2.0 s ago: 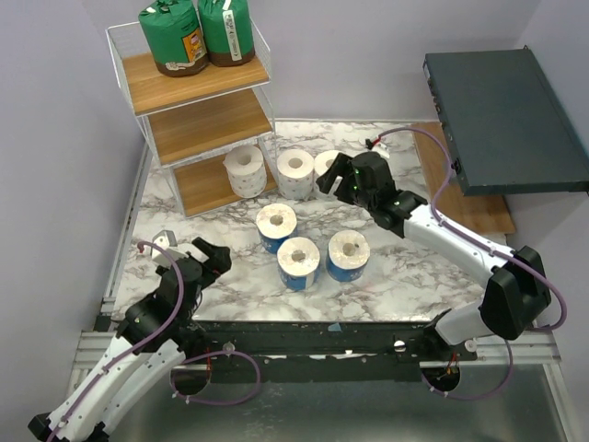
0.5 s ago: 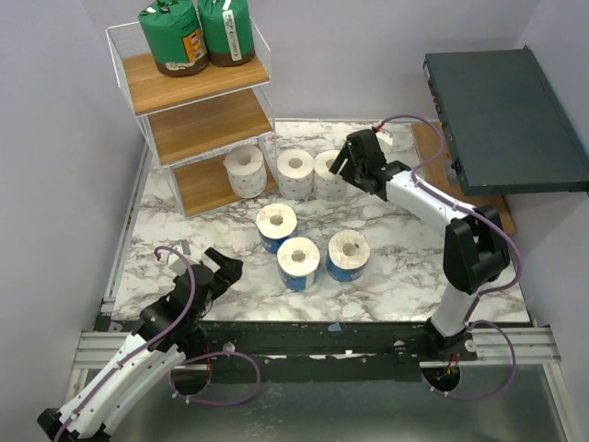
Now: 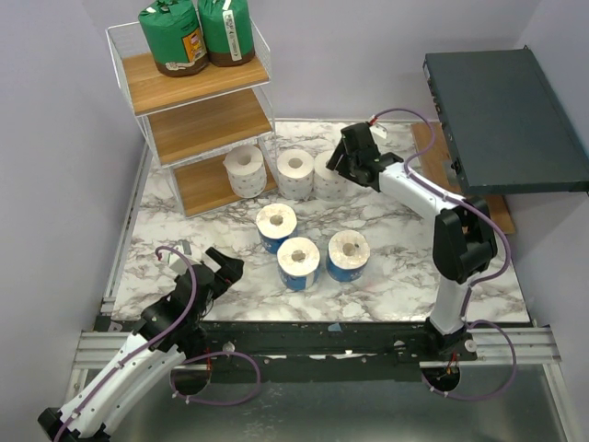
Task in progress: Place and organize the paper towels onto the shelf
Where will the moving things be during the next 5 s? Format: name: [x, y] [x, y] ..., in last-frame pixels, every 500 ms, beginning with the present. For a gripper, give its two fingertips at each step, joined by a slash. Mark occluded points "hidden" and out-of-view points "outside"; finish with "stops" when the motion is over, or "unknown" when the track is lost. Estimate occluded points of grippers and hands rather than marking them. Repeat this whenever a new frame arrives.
white dotted paper roll: [330, 175] [330, 175] [330, 175] [315, 184] [299, 193] [259, 210] [223, 227] [226, 235] [229, 238] stops
robot's left gripper: [218, 277]/[241, 261] [219, 277]/[241, 261] [219, 277]/[241, 261] [215, 270]/[238, 255] [196, 247]/[220, 231] [174, 244]/[199, 226] [172, 251]/[197, 232] [190, 262]/[213, 241] [193, 268]/[216, 245] [194, 256]/[220, 233] [204, 246]/[231, 228]
robot's right gripper: [333, 165]/[351, 175] [336, 167]/[353, 176] [340, 168]/[350, 174] [348, 167]/[357, 172] [322, 173]/[332, 175] [267, 189]/[278, 188] [230, 217]/[240, 215] [230, 223]/[240, 220] [224, 232]/[247, 224] [259, 201]/[288, 194] [348, 194]/[378, 201]

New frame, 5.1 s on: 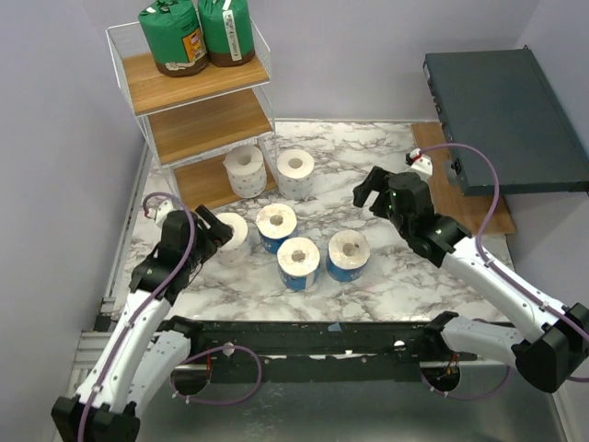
white dotted paper roll: [230, 239] [230, 239] [230, 239] [230, 239] [230, 239] [230, 239] [230, 239] [230, 239] [230, 239] [228, 235] [222, 224]
robot's left gripper: [205, 248]/[230, 228] [197, 248]/[218, 224] [205, 251]/[220, 230] [209, 254]/[223, 235] [211, 249]/[222, 234] [203, 244]/[219, 224] [207, 246]/[224, 227] [206, 247]/[223, 230] [210, 246]/[223, 233] [212, 241]/[219, 234] [207, 225]/[211, 216]
robot's right gripper: [355, 189]/[384, 198] [359, 205]/[387, 214] [360, 209]/[388, 217] [360, 210]/[387, 219] [360, 211]/[387, 219] stops

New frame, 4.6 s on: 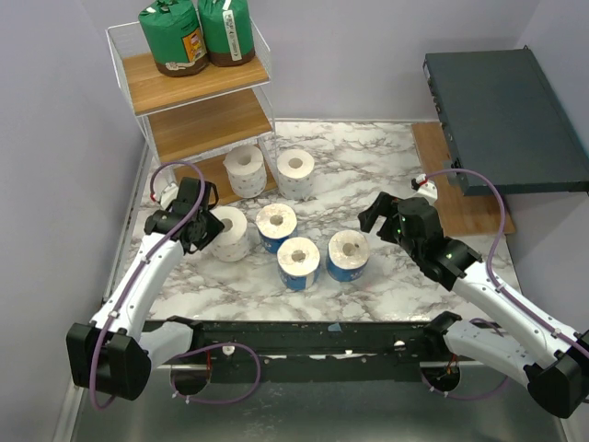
white dotted paper roll: [227, 234] [220, 222] [214, 209] [212, 198] [215, 189] [215, 186] [217, 182] stops
robot's left gripper: [212, 237]/[219, 230] [206, 224]/[210, 214] [201, 213]/[202, 203] [203, 209]/[203, 199] [205, 198]/[205, 188] [208, 196]/[208, 187] [210, 191]/[210, 182] [211, 192]/[210, 179] [210, 199]/[210, 177] [206, 219]/[215, 192] [198, 219]/[214, 208]

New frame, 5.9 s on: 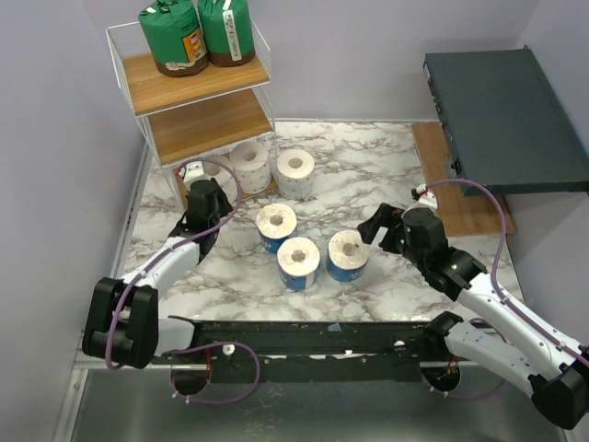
robot's left gripper: [217, 197]/[224, 195] [221, 188]/[227, 186] [224, 196]/[234, 193] [214, 215]/[236, 209] [195, 253]/[222, 237] [196, 264]/[219, 245] [170, 241]/[192, 214] [199, 250]/[220, 227] [211, 261]/[231, 239] stops
robot's right gripper: [361, 225]/[387, 232] [361, 225]/[387, 232] [359, 226]/[386, 233] [346, 218]/[371, 225] [313, 182]/[338, 192] [304, 163]/[328, 173] [305, 162]/[329, 172] [317, 175]/[341, 184] [288, 214]/[313, 212] [282, 221]/[306, 218] [282, 221]/[301, 217]

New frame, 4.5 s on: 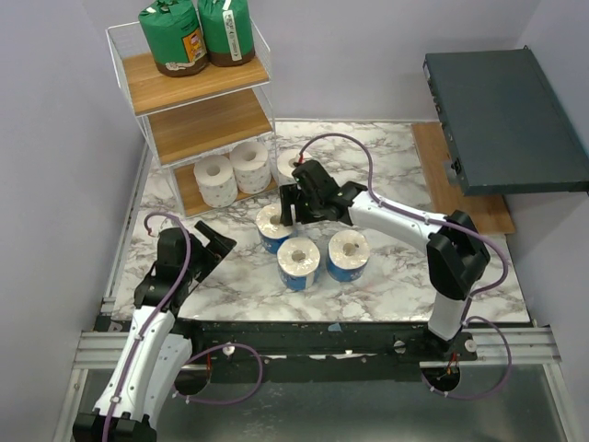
blue-wrapped paper roll: [277, 228] [277, 229] [269, 240] [263, 247] [261, 250] [261, 250] [261, 250] [261, 250] [258, 252] [247, 223] [237, 174]
robot's left gripper: [214, 262]/[234, 241] [213, 265]/[232, 243] [208, 260]/[228, 240] [214, 257]/[235, 240] [223, 250]/[250, 236] [227, 255]/[257, 241] [232, 255]/[257, 243] [238, 254]/[256, 245] [242, 252]/[254, 246] [229, 232]/[240, 225] [210, 182]/[217, 168]
robot's right gripper: [282, 221]/[306, 217] [282, 221]/[301, 217] [276, 229]/[288, 226] [263, 239]/[286, 230] [276, 208]/[308, 201] [324, 217]/[356, 218] [333, 221]/[364, 224] [335, 222]/[366, 225] [339, 222]/[369, 225] stops

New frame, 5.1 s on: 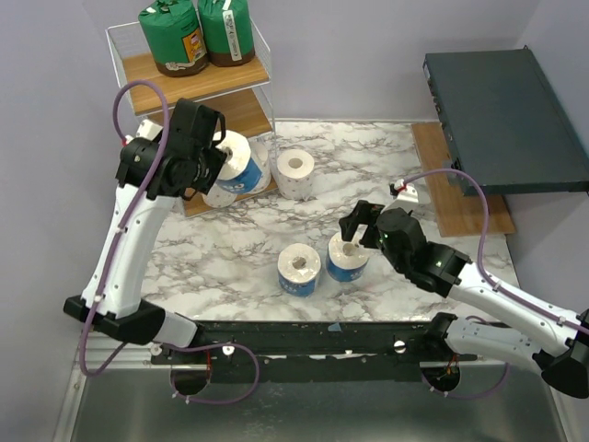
blue-wrapped paper roll: [236, 163] [228, 147] [224, 139] [220, 133] [217, 127] stops
robot's left gripper: [213, 176]/[219, 162] [210, 159]/[215, 145] [206, 149]/[210, 135] [202, 141]/[205, 127] [199, 138]/[201, 124] [198, 135]/[201, 121] [201, 133]/[204, 119] [203, 132]/[207, 112] [205, 138]/[210, 116] [198, 136]/[204, 112] [197, 178]/[210, 161]
robot's right gripper: [342, 219]/[371, 223] [328, 211]/[357, 214] [311, 201]/[339, 201] [308, 199]/[335, 199] [306, 200]/[333, 199] [306, 200]/[333, 199] [306, 200]/[334, 199] [306, 200]/[334, 199] [307, 200]/[334, 199] [307, 200]/[334, 199] [312, 201]/[340, 200]

